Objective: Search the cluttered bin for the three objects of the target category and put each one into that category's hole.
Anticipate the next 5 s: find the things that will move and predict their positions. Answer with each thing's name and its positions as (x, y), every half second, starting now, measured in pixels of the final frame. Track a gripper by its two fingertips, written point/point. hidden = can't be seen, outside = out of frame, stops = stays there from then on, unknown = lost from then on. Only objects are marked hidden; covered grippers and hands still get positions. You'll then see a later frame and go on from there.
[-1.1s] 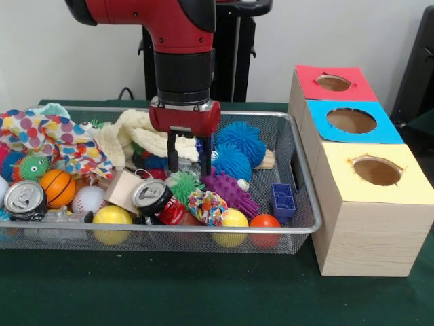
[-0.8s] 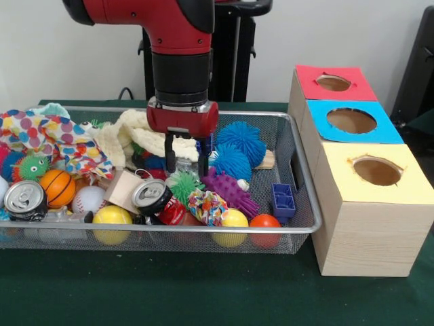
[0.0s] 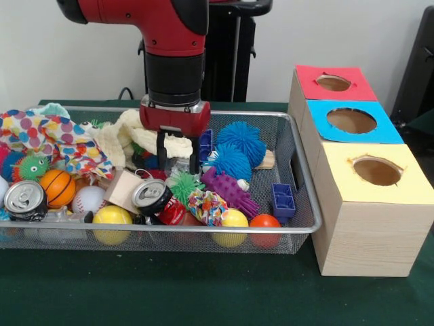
cream knitted cloth: (140, 138) (140, 138) (141, 138) (143, 138) (146, 138) (149, 138) stops
gripper: (186, 173)/(163, 169) (180, 167)/(157, 163) (164, 167)/(142, 162) (149, 166)/(129, 161) (164, 161)/(144, 156) (171, 159)/(151, 155) (171, 159)/(152, 155) (178, 159)/(157, 155) (181, 158)/(160, 154) stops

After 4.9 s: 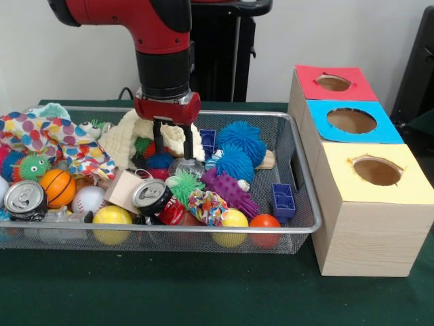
crushed clear plastic bottle: (186, 169) (186, 169) (188, 169) (193, 171) (197, 173) (196, 173) (193, 171) (186, 166) (174, 149) (167, 128) (177, 110)
gripper: (182, 157)/(161, 154) (187, 156)/(166, 153) (194, 160)/(173, 157) (206, 169)/(184, 168) (207, 169)/(185, 168) (198, 167)/(188, 166) (194, 165)/(184, 164) (186, 154)/(176, 153) (173, 134)/(163, 132) (165, 114)/(155, 112) (176, 95)/(166, 93)

